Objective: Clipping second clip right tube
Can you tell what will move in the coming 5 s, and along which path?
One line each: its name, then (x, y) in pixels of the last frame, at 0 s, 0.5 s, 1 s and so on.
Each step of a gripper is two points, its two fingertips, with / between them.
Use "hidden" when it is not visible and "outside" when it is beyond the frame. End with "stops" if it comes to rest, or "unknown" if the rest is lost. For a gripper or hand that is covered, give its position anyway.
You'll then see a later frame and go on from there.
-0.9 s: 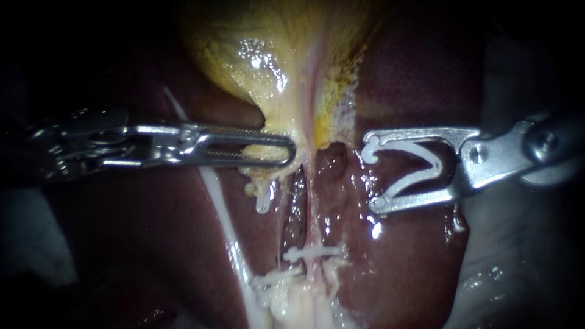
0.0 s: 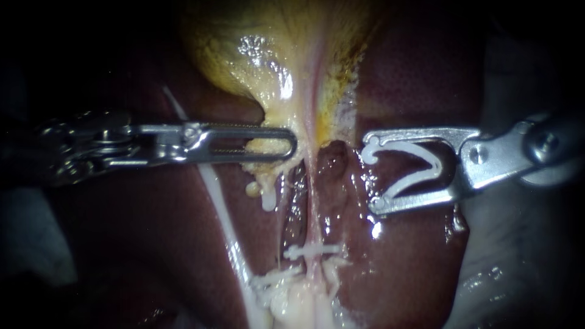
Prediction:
white surgical clip: (402, 174) (399, 177) (395, 180) (385, 187) (353, 209) (337, 222) (315, 233) (299, 244) (293, 248) (294, 241) (293, 238)
yellow gallbladder: (287, 64) (281, 64) (275, 64) (270, 64) stops
left gripper: (296, 143)/(292, 149) (283, 139)/(280, 144) (271, 135)/(267, 140) (261, 133)/(257, 137) (261, 137)/(257, 141) (261, 138)/(258, 143) (261, 140)/(258, 145) stops
right gripper: (365, 138)/(371, 211) (361, 141)/(368, 214) (358, 145)/(365, 217) (350, 153)/(356, 224) (324, 181)/(326, 242) (309, 196)/(309, 253) (288, 209)/(288, 264) (273, 221)/(272, 274) (267, 229)/(267, 277) (266, 228)/(266, 262) (264, 234)/(266, 249)

